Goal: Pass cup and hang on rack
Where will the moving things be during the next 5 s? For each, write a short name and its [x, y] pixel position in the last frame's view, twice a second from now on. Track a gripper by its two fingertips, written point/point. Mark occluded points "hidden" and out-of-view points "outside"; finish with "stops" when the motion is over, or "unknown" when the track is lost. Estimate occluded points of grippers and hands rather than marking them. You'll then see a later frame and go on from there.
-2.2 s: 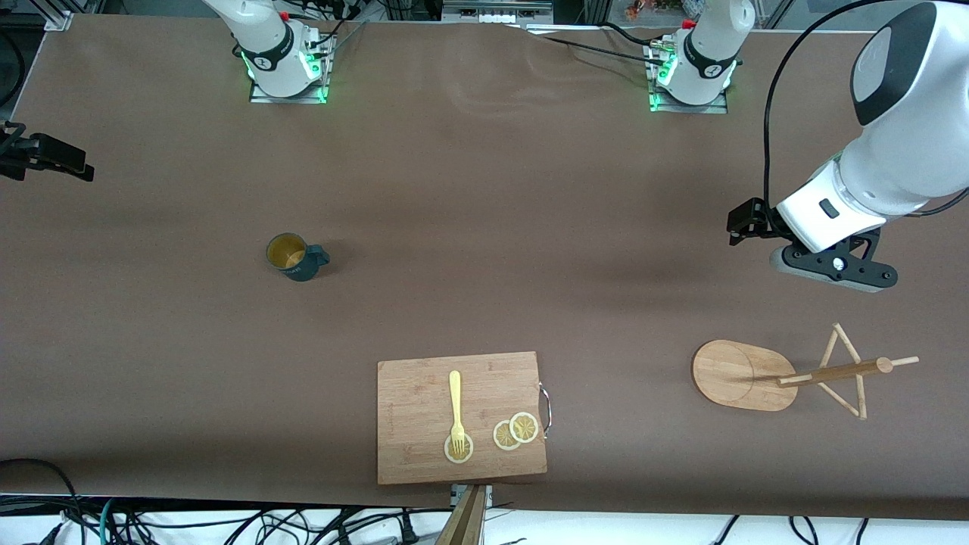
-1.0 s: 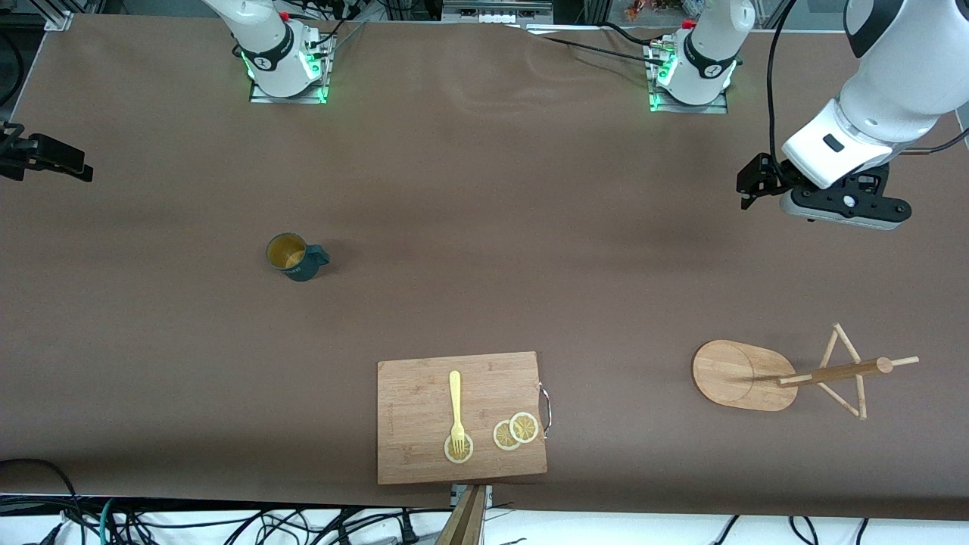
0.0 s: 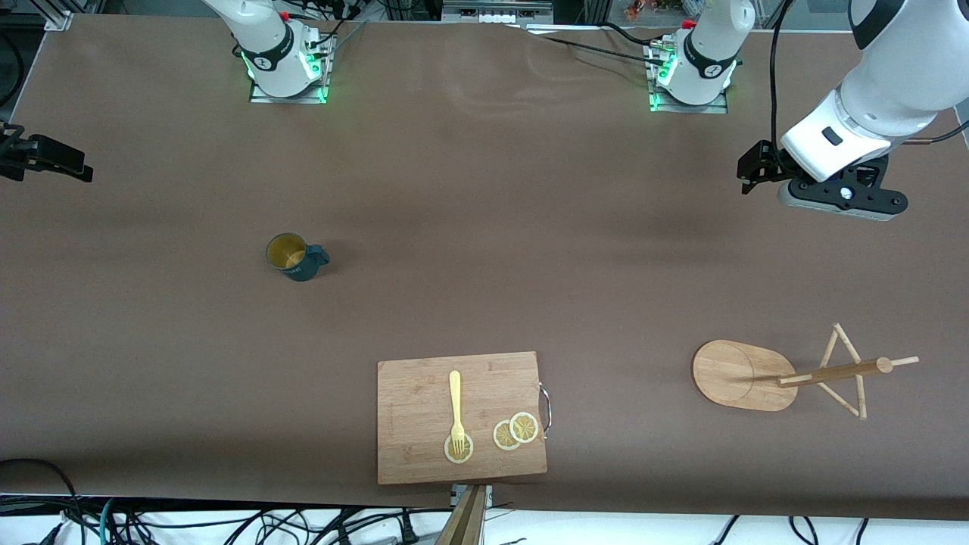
teal mug with yellow inside: [297, 257] [297, 257] [297, 257] [297, 257] [297, 257] [297, 257] [297, 257] [296, 257] [300, 256] [348, 270] [405, 279]
robot's right gripper: [25, 174]/[88, 176] [24, 175]/[87, 177] [45, 189]/[105, 190] [99, 216]/[153, 214] [181, 250]/[228, 249] [225, 251]/[268, 251] [239, 249]/[280, 249] [249, 252]/[282, 251] [265, 255]/[268, 255] [283, 271]/[285, 271] [385, 273]/[387, 273]

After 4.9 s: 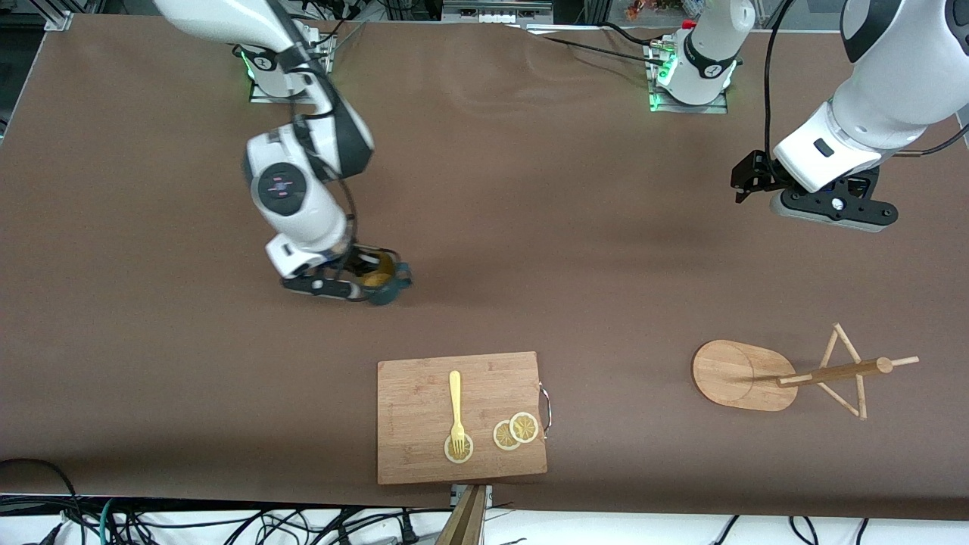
teal mug with yellow inside: [383, 280] [474, 274] [493, 271] [500, 269] [499, 269] [498, 269] [515, 257] [532, 244] stops
robot's left gripper: [744, 194]/[804, 205] [744, 194]/[804, 205] [744, 194]/[804, 205] [741, 194]/[802, 206] [729, 193]/[788, 206] [729, 194]/[788, 206] [729, 194]/[788, 206] [729, 194]/[788, 207] [728, 194]/[787, 207] [722, 194]/[780, 207] [714, 177]/[771, 191]
robot's right gripper: [356, 273]/[357, 273] [453, 267]/[455, 267] [476, 264]/[478, 264] [476, 264]/[478, 264] [476, 264]/[478, 264] [479, 263]/[481, 264] [499, 247]/[501, 247] [511, 240]/[513, 240] [506, 239]/[516, 240] [493, 238]/[531, 242] [464, 250]/[508, 253]

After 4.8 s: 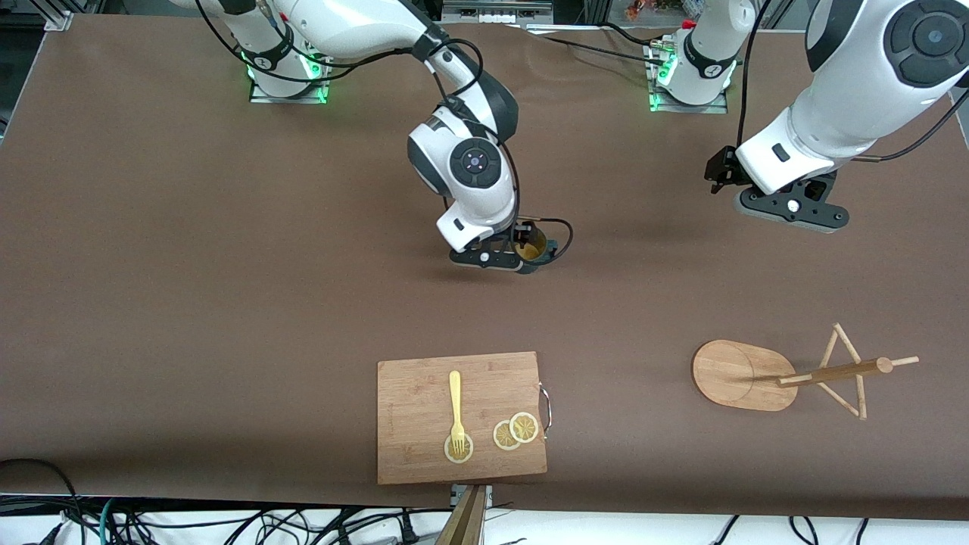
teal mug with yellow inside: [528, 248] [528, 248] [528, 248] [528, 248] [528, 248] [530, 249] [539, 255] [547, 260] [586, 250] [649, 234] [716, 240]
robot's left gripper: [720, 185]/[777, 198] [696, 171]/[743, 191] [663, 184]/[687, 221] [619, 211]/[626, 254] [575, 228]/[575, 269] [554, 224]/[555, 261] [545, 239]/[545, 249] [556, 244]/[556, 252] [599, 234]/[599, 244] [673, 213]/[670, 221] [737, 219]/[732, 225]
robot's right gripper: [479, 241]/[522, 245] [419, 263]/[466, 261] [292, 287]/[344, 279] [170, 272]/[228, 267] [49, 226]/[114, 229] outside/[56, 185] [12, 176]/[79, 179] [25, 179]/[92, 182] stops

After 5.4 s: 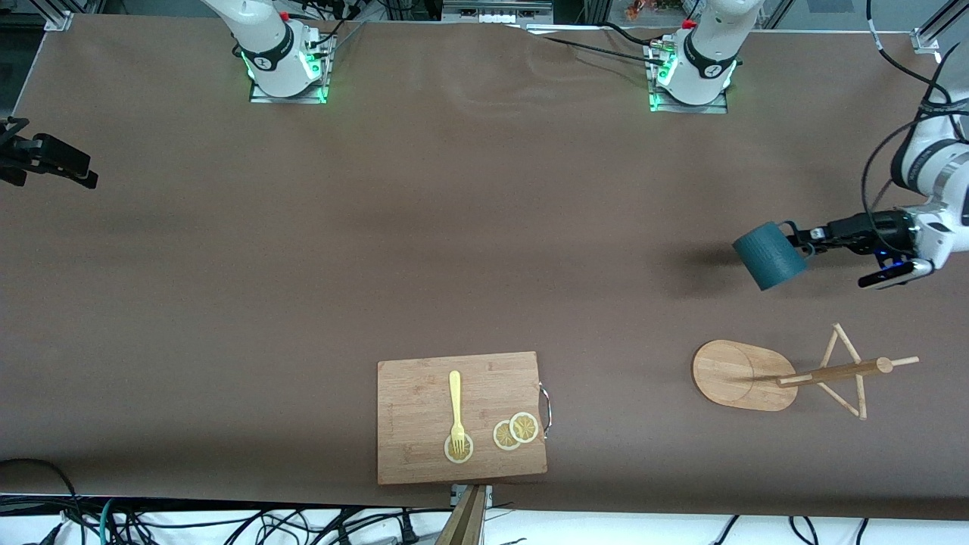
teal mug with yellow inside: [771, 256] [794, 280] [810, 302] [823, 322] [827, 331] stops
robot's left gripper: [800, 235]/[793, 239] [827, 259]/[819, 261] [845, 279]/[837, 280] [860, 303]/[851, 303] [860, 313]/[851, 312] [867, 316]/[846, 313] [883, 293]/[867, 290] [848, 265]/[885, 274] [721, 228]/[779, 241] [718, 228]/[777, 242] [771, 230]/[827, 234]
robot's right gripper: [26, 180]/[92, 182] [40, 181]/[106, 182] stops

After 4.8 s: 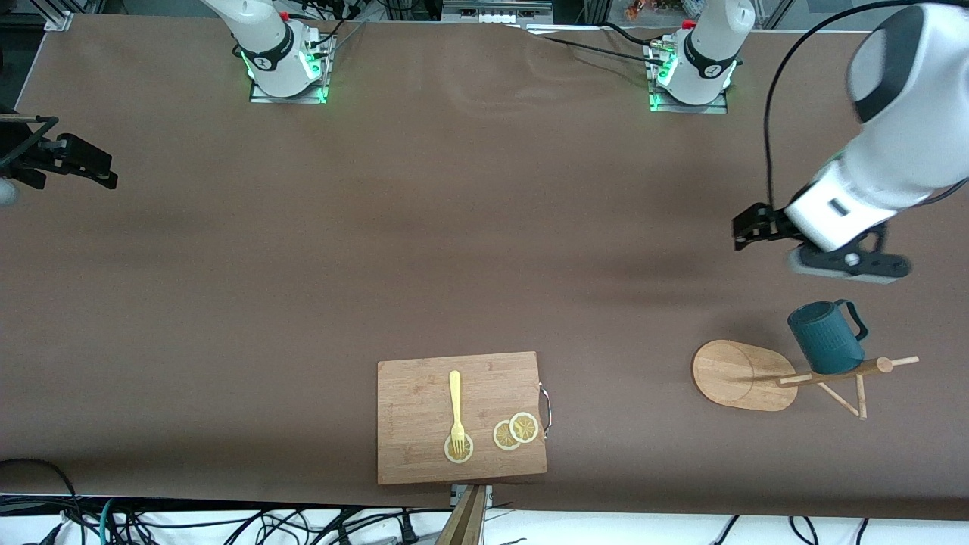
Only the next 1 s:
robot's left gripper: [740, 241]/[799, 249] [777, 217]/[832, 220] [763, 215]/[819, 219]

